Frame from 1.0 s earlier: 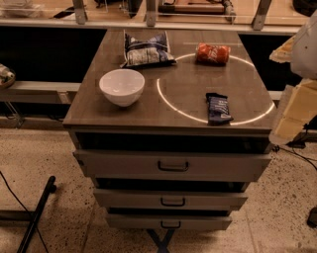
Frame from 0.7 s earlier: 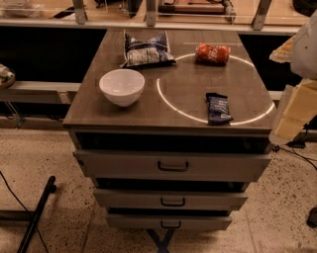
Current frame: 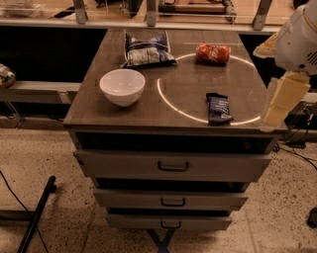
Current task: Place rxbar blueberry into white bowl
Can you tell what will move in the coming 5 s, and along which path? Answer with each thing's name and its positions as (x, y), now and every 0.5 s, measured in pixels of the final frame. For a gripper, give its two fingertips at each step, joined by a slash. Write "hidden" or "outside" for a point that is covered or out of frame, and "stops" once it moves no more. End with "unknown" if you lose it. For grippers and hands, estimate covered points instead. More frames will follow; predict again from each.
dark blue rxbar blueberry bar: (218, 109) (218, 109) (218, 109) (218, 109) (218, 109) (218, 108) (217, 107) (215, 102) (212, 90) (204, 66) (196, 42)
robot gripper with yellow fingers: (266, 129)/(254, 53) (251, 124)/(239, 57) (236, 119)/(225, 62) (226, 117)/(215, 66) (226, 121)/(217, 73) (223, 122)/(213, 88) (221, 119)/(212, 95) (220, 109)/(212, 94) (219, 89)/(215, 85) (213, 66)/(210, 60) (207, 42)/(204, 36)

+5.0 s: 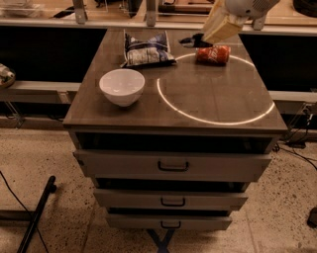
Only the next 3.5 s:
dark blue rxbar blueberry bar: (196, 42) (164, 48) (133, 54) (124, 69) (124, 86) stops
robot gripper with yellow fingers: (207, 42)/(204, 36) (175, 47)/(171, 42) (143, 53)/(139, 47) (131, 67)/(127, 62) (128, 80)/(124, 74) (139, 99)/(125, 55) (158, 100)/(143, 47) (169, 97)/(158, 48)

